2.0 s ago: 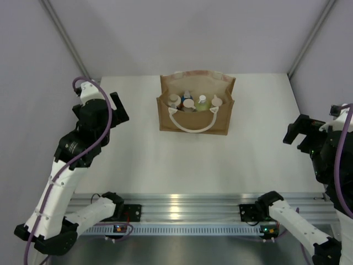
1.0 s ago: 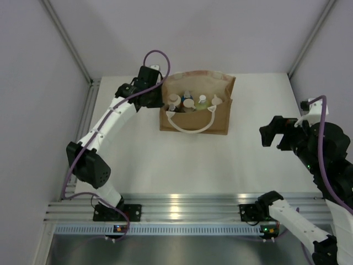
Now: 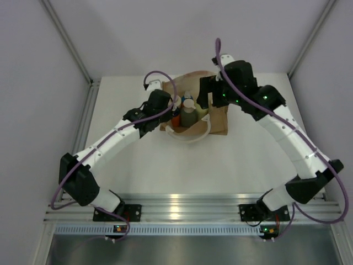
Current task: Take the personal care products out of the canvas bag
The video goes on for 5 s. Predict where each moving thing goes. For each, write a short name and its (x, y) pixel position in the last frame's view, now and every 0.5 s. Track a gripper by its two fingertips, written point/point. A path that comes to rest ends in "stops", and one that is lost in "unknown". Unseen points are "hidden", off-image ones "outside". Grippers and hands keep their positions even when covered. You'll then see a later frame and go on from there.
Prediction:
grey-green bottle with beige cap: (189, 114) (189, 114) (189, 114) (189, 114) (190, 111) (201, 96) (271, 85) (266, 114) (264, 119) stops
robot's left gripper: (165, 114)/(167, 114) (167, 114)/(169, 114) (168, 114)/(170, 114) (169, 114)/(171, 114) (169, 114)/(170, 114) (169, 114)/(170, 114) (170, 115)/(172, 115) (174, 117)/(176, 117) (176, 118)/(178, 118) (173, 118)/(175, 118) (166, 118)/(168, 117)
robot's right gripper: (198, 101)/(215, 97) (181, 103)/(193, 97) (182, 105)/(189, 101) (183, 109)/(190, 105) (185, 105)/(192, 101) (195, 80)/(204, 76) (278, 60)/(289, 60) (266, 106)/(275, 108) (263, 97)/(278, 101) (216, 75)/(228, 74) (178, 100)/(188, 98)

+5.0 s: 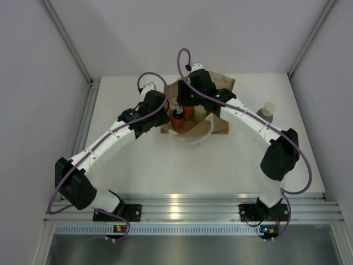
orange bottle with navy top: (178, 118) (178, 118) (178, 118) (178, 118) (185, 112) (204, 96) (261, 128) (264, 147) (261, 144) stops
robot's right gripper: (177, 100)/(187, 99) (173, 104)/(184, 105) (175, 111)/(181, 111) (176, 111)/(181, 111) (182, 101)/(187, 100) (204, 80)/(210, 79) (264, 111)/(271, 111) (270, 136)/(274, 138) (264, 130)/(277, 134) (259, 103)/(277, 107) (190, 92)/(203, 89)

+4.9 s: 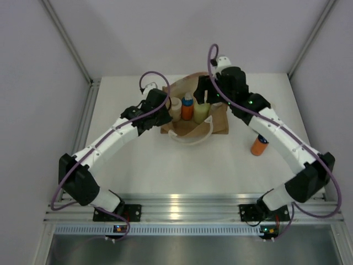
orange bottle with light blue top: (188, 108) (188, 108) (188, 108) (188, 106) (190, 94) (217, 76) (263, 99) (288, 122) (277, 140) stops
robot's right gripper: (195, 94)/(208, 91) (181, 97)/(192, 94) (184, 99)/(190, 97) (183, 97)/(187, 96) (186, 89)/(190, 87) (208, 60)/(213, 59) (276, 79)/(282, 79) (293, 115)/(298, 117) (283, 129)/(287, 131) (278, 121)/(293, 128) (216, 97)/(228, 97)

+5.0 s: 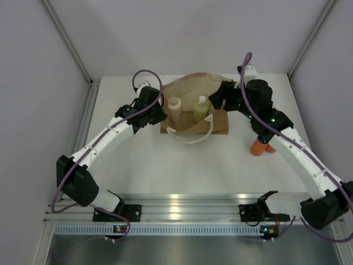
cream bottle with wide cap: (175, 109) (174, 109) (174, 110) (174, 109) (181, 99) (207, 81) (259, 115) (248, 131) (243, 136) stops
robot's right gripper: (209, 97)/(221, 96) (167, 100)/(178, 96) (166, 103)/(177, 99) (169, 100)/(175, 98) (175, 89)/(181, 86) (203, 64)/(211, 61) (258, 95)/(267, 95) (250, 119)/(258, 119) (242, 123)/(249, 123) (240, 116)/(252, 117) (224, 93)/(234, 93)

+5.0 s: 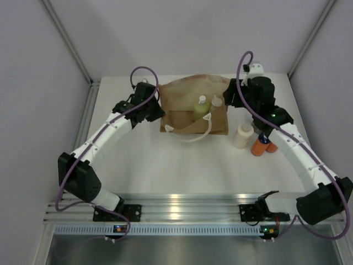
light green pump bottle: (201, 109) (201, 109) (201, 110) (201, 111) (200, 110) (202, 101) (206, 91) (231, 126) (244, 158) (244, 164) (245, 164)
robot's right gripper: (223, 93)/(234, 93) (194, 91)/(203, 91) (194, 98)/(205, 98) (198, 101)/(206, 101) (197, 99)/(202, 99) (200, 88)/(205, 87) (210, 79)/(215, 76) (235, 112)/(241, 110) (245, 147)/(250, 146) (243, 150)/(252, 150) (237, 131)/(252, 131)

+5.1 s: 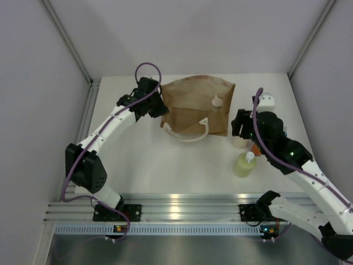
beige pump bottle: (215, 109) (215, 109) (215, 109) (215, 110) (215, 110) (213, 109) (213, 104) (221, 100) (235, 100) (237, 134) (230, 154)
robot's right gripper: (233, 122)/(246, 122) (199, 94)/(208, 94) (206, 101)/(216, 101) (210, 102)/(223, 101) (214, 103)/(223, 102) (209, 101)/(218, 100) (210, 87)/(220, 85) (220, 70)/(230, 68) (237, 72)/(248, 69) (236, 119)/(246, 116) (228, 141)/(236, 137)

